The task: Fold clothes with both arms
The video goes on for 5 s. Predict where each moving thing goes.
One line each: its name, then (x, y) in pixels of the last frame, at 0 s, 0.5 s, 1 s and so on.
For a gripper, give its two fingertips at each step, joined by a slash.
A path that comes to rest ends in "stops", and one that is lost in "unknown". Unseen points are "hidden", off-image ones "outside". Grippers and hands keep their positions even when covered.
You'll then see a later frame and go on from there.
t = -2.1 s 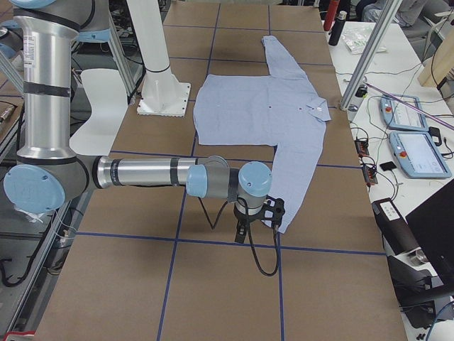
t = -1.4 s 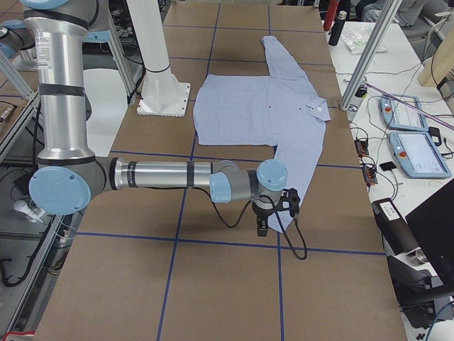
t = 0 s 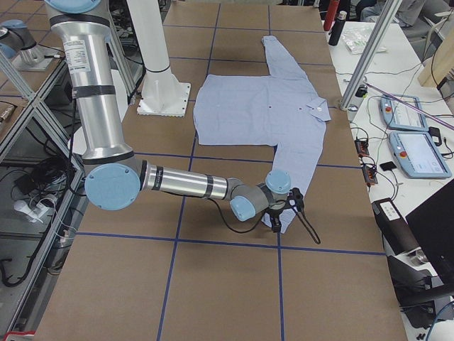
light blue shirt: (267, 121) (267, 121) (267, 121) (267, 121) (267, 117) (266, 114) (265, 111) (263, 108) stops
robot's right gripper: (269, 208)/(274, 228) (268, 213)/(271, 230) (268, 215)/(271, 230) (271, 220)/(272, 223) (283, 201)/(283, 202) (300, 159)/(301, 160) (305, 109)/(305, 109) (300, 86)/(300, 86) (295, 86)/(296, 87) (290, 87)/(291, 87) (282, 74)/(289, 81)

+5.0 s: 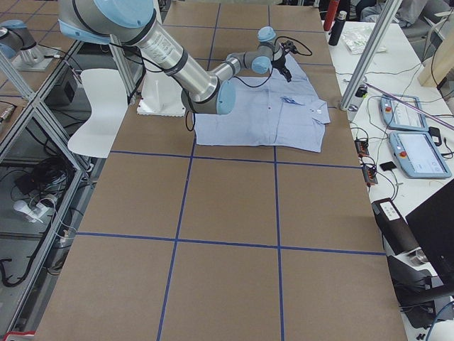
robot's left gripper: outside outside outside outside outside outside outside outside outside outside (274, 5)/(274, 11)
robot's right gripper: (282, 74)/(289, 81) (283, 77)/(290, 86) (291, 88)/(293, 100) (291, 98)/(292, 110) (291, 94)/(292, 105) (289, 92)/(290, 103) (289, 91)/(290, 102) (290, 82)/(292, 93) (284, 64)/(287, 75) (281, 52)/(283, 64) (280, 60)/(281, 71)

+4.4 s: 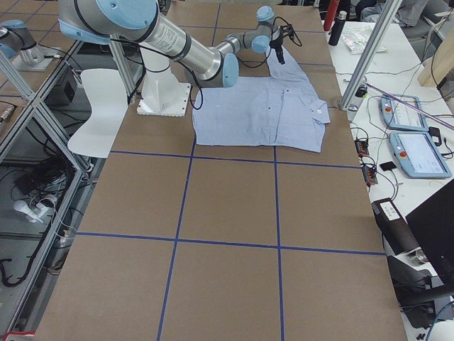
robot's left gripper: outside (274, 2)/(274, 8) (273, 18)/(274, 24) (272, 27)/(274, 34) (271, 36)/(273, 42) stops
robot's right gripper: (281, 52)/(283, 64) (280, 59)/(281, 69) (278, 71)/(280, 80) (273, 86)/(277, 97) stops

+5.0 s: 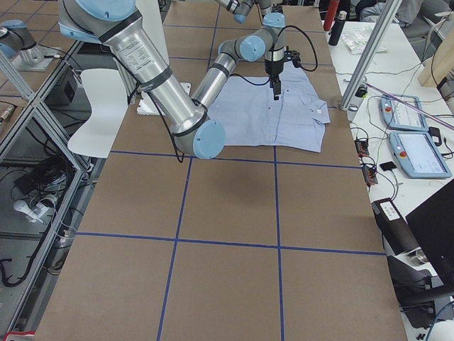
robot's left gripper: (271, 36)/(272, 39) (271, 36)/(272, 40) (271, 37)/(272, 40) (271, 37)/(272, 40) (271, 37)/(272, 40) (271, 38)/(272, 40) (271, 38)/(272, 40) (272, 39)/(272, 39) (274, 36)/(274, 36) (283, 22)/(283, 22) (297, 17)/(297, 17)
robot's right gripper: (272, 89)/(276, 100) (272, 89)/(276, 100) (272, 89)/(276, 101) (272, 91)/(275, 102) (272, 91)/(276, 103) (272, 92)/(276, 103) (272, 92)/(276, 103) (272, 93)/(276, 104) (272, 92)/(276, 103) (269, 94)/(272, 106) (266, 104)/(268, 117)

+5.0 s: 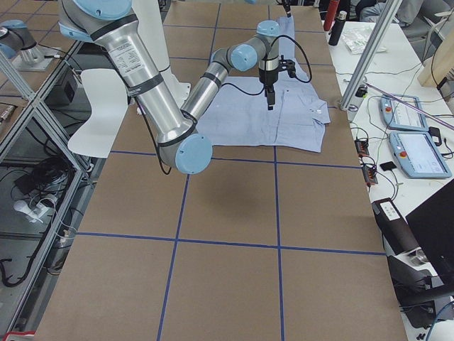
robot's left gripper: (297, 16)/(297, 16) (300, 36)/(300, 36) (306, 51)/(306, 51) (307, 53)/(307, 53) (305, 62)/(305, 62) (298, 82)/(298, 82) (281, 107)/(281, 107) (272, 111)/(275, 110) (286, 97)/(293, 96) (311, 75)/(319, 77) (316, 68)/(323, 72)
robot's right gripper: (266, 103)/(268, 116) (265, 116)/(269, 130) (264, 120)/(268, 135) (265, 123)/(268, 137) (265, 125)/(268, 139) (265, 126)/(268, 141) (265, 127)/(269, 142) (266, 127)/(269, 141) (267, 125)/(271, 139) (269, 123)/(273, 137) (270, 121)/(274, 136)

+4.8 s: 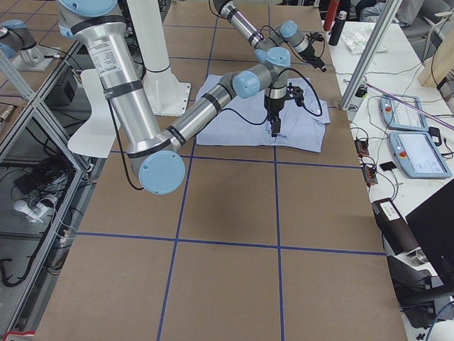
robot's left gripper: (316, 69)/(324, 72) (310, 72)/(317, 77) (305, 79)/(310, 84) (308, 76)/(312, 80) (308, 76)/(312, 80) (307, 78)/(310, 81) (310, 79)/(310, 79) (312, 74)/(312, 74) (315, 68)/(317, 70) (303, 60)/(308, 64) (282, 51)/(285, 54)
robot's right gripper: (270, 121)/(274, 136) (269, 121)/(273, 136) (271, 123)/(274, 138) (271, 123)/(274, 138) (271, 124)/(274, 139) (271, 125)/(274, 140) (271, 125)/(274, 140) (272, 126)/(275, 141) (271, 125)/(275, 141) (262, 121)/(263, 138) (242, 120)/(242, 137)

